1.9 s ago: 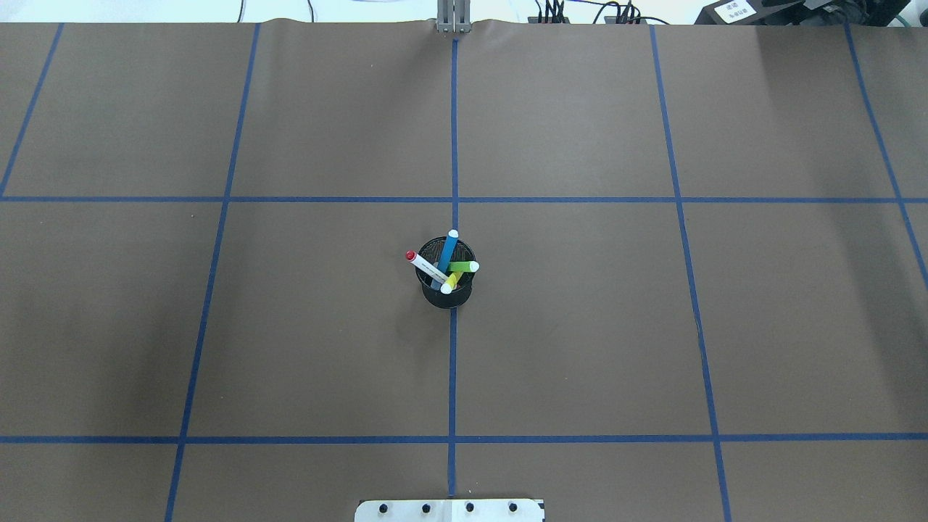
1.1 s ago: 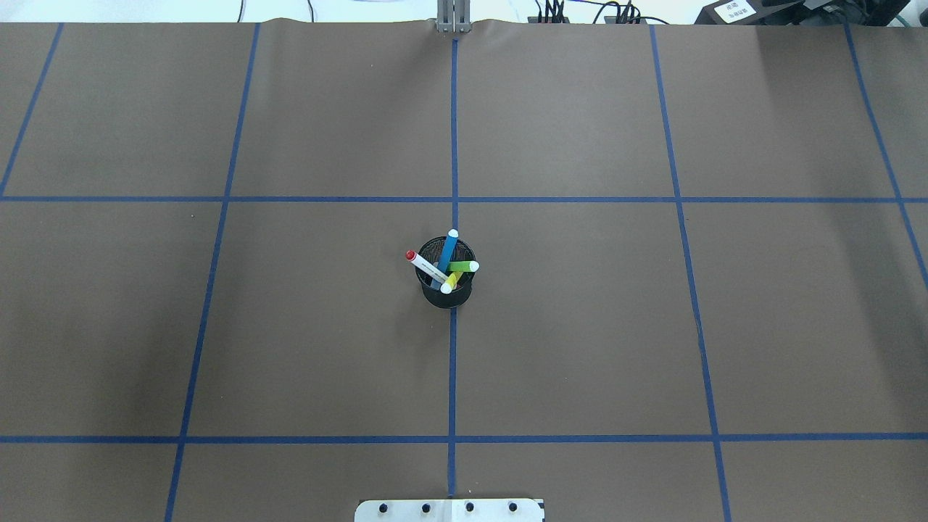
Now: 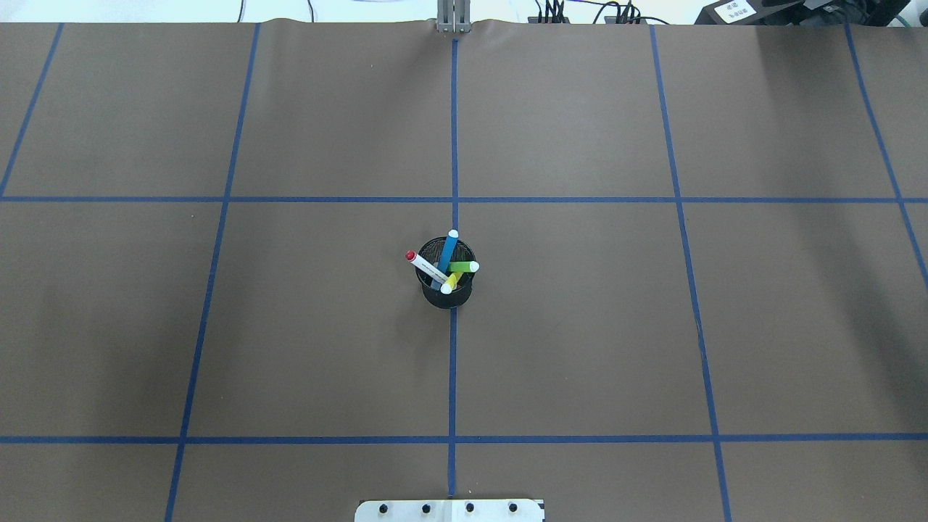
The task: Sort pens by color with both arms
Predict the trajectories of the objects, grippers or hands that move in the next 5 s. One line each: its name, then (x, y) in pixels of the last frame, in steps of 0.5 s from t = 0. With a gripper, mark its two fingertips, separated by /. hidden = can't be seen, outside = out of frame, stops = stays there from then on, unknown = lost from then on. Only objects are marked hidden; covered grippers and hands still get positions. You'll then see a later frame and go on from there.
robot's right gripper: outside (877, 135)/outside (755, 125)/(814, 122) (653, 164)/(711, 161) (582, 182)/(639, 189) (534, 192)/(591, 202) (468, 186)/(526, 200) (431, 211)/(489, 223) (430, 229)/(479, 238) (436, 234)/(476, 241) (440, 237)/(475, 243)

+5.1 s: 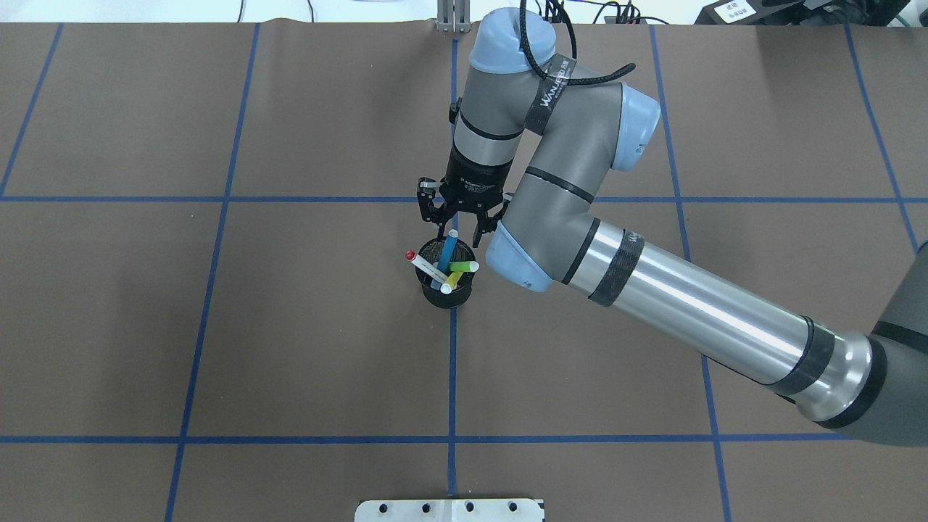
blue pen: (445, 260) (445, 260) (445, 260) (443, 260) (442, 255) (441, 251) (453, 205) (469, 145) (485, 85) (516, 55) hidden
robot's right gripper: (440, 238)/(475, 243) (442, 238)/(471, 242) (439, 240)/(468, 244) (438, 244)/(465, 248) (443, 245)/(459, 247) (438, 234)/(450, 236) (437, 203)/(449, 204) (448, 136)/(461, 138) (494, 63)/(507, 65) (520, 38)/(532, 39) (515, 57)/(526, 59)

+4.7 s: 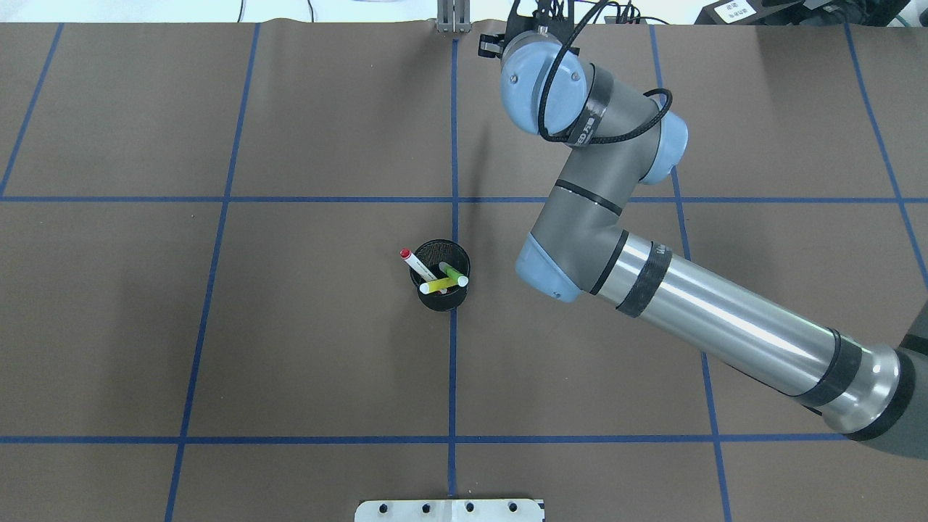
blue pen: hidden hidden hidden hidden hidden hidden (518, 125) hidden hidden (480, 126) (480, 126)
robot's left gripper: outside outside outside outside outside outside/(5, 133) outside/(11, 130) outside/(13, 129) outside/(12, 130) outside/(20, 115) (53, 87)/(105, 94)
robot's right gripper: (520, 42)/(531, 44) (511, 72)/(522, 73) (513, 94)/(524, 95) (514, 98)/(525, 100) (514, 106)/(524, 107) (518, 107)/(529, 108) (519, 108)/(529, 109) (518, 109)/(528, 110) (499, 103)/(525, 106) (473, 98)/(524, 104) (496, 57)/(546, 66)

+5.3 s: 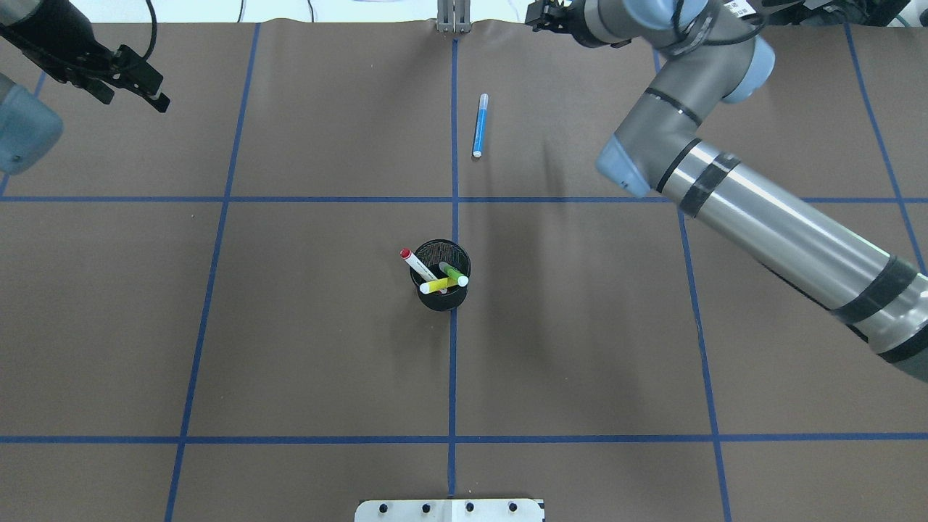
robot's left gripper: (112, 100)/(164, 108) (208, 135)/(255, 153) (284, 157)/(331, 185) (320, 179)/(369, 203) (355, 201)/(404, 213) (377, 228)/(421, 233) (386, 240)/(420, 243) (386, 242)/(417, 244) (386, 245)/(414, 247) (392, 257)/(419, 259) (397, 265)/(422, 268)
robot's right gripper: (537, 27)/(587, 40) outside/(636, 16) (601, 6)/(648, 28) (609, 16)/(656, 37) (612, 21)/(658, 41) (611, 24)/(657, 44) stops

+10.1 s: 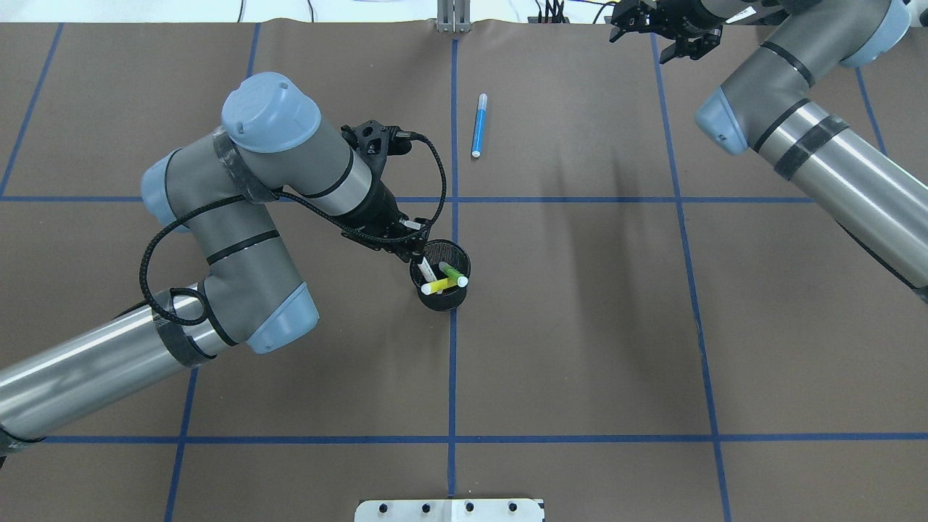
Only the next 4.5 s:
white marker with red cap: (426, 268) (435, 257) (438, 227) (427, 177) (403, 83) (394, 39) (399, 49) (399, 69) (422, 86) (441, 93)
black mesh pen cup: (441, 276) (441, 276) (452, 275) (461, 276) stops
yellow pen: (442, 284) (451, 279) (461, 265) (466, 271) (467, 280) (467, 280) (467, 280) (467, 280) (467, 280) hidden
robot's left gripper: (410, 256)/(421, 257) (418, 240)/(427, 240) (417, 208)/(428, 207) (388, 130)/(399, 128) (366, 50)/(378, 47) (381, 31)/(393, 29) (383, 55)/(394, 53) (390, 85)/(401, 83) (424, 105)/(435, 103) (435, 106)/(446, 104)

